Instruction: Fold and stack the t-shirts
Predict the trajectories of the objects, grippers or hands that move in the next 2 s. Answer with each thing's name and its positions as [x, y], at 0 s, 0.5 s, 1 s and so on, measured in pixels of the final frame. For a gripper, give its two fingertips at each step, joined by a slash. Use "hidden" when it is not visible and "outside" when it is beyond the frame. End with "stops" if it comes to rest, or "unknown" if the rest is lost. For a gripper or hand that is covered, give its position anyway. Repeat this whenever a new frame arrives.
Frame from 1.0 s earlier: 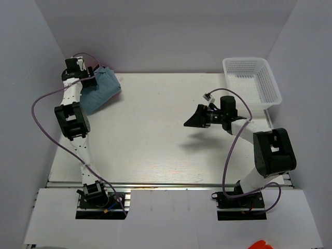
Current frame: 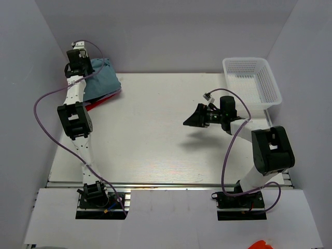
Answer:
robot's left gripper: [91, 68]/[91, 68] [92, 77]/[96, 76] [85, 75]/[98, 70] [77, 62]/[92, 55] [120, 124]/[135, 121]
robot's right gripper: [183, 123]/[189, 124] [183, 123]/[188, 125] [183, 123]/[188, 124] [186, 122]/[193, 121] [203, 126]/[216, 127]

